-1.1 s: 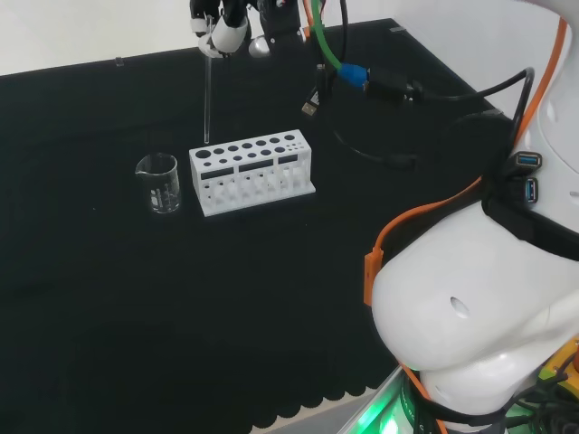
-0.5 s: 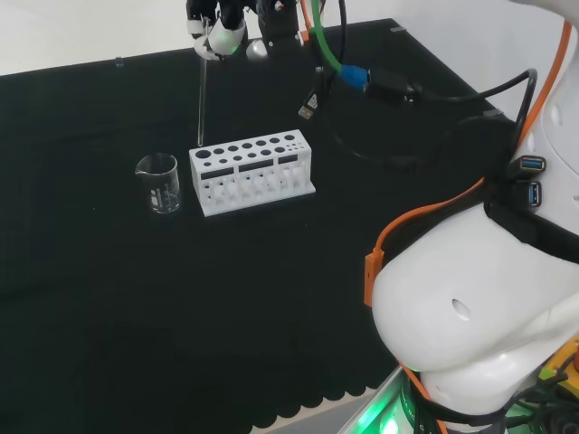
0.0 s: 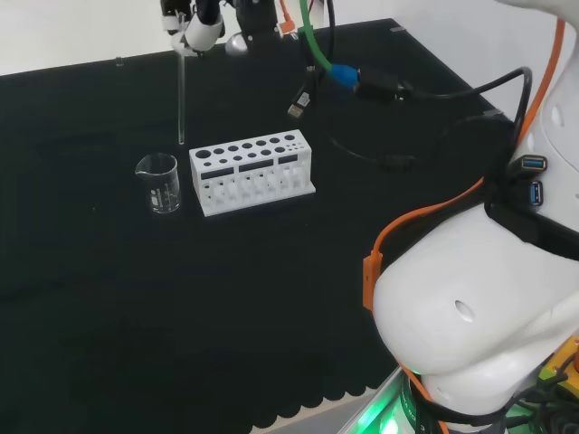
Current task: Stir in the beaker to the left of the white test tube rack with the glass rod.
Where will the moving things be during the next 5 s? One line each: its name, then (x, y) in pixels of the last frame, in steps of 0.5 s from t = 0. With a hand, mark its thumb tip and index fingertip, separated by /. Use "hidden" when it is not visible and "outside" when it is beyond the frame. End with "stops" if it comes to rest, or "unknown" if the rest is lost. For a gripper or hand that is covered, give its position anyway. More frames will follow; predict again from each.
glass rod: (181, 79) (159, 92) (147, 99) (136, 107) (144, 104) (156, 100) (166, 110) (161, 122) (153, 131) (155, 129) (159, 125)
black and white robot hand: (188, 48)/(174, 31) (165, 61)/(149, 44) (152, 68)/(136, 52) (139, 75)/(123, 60) (147, 72)/(131, 58) (161, 67)/(145, 52) (170, 78)/(154, 64) (162, 91)/(147, 78) (155, 98)/(138, 87) (157, 96)/(141, 85) (163, 92)/(147, 80)

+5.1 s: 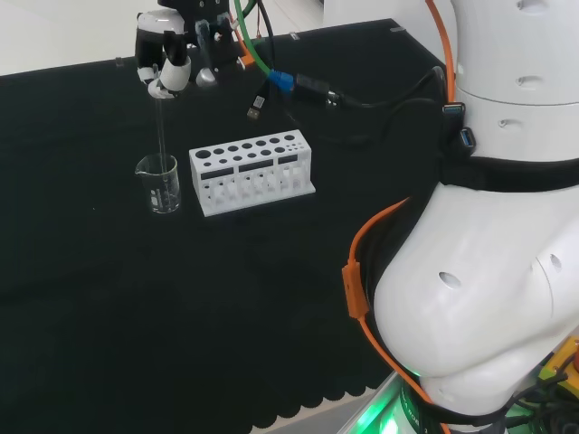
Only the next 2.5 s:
glass rod: (160, 124) (151, 136) (151, 135) (153, 133) (164, 130) (166, 132)
black and white robot hand: (164, 91)/(148, 80) (152, 104)/(137, 93) (151, 102)/(136, 92) (154, 99)/(139, 89) (166, 98)/(151, 87) (168, 99)/(152, 89)

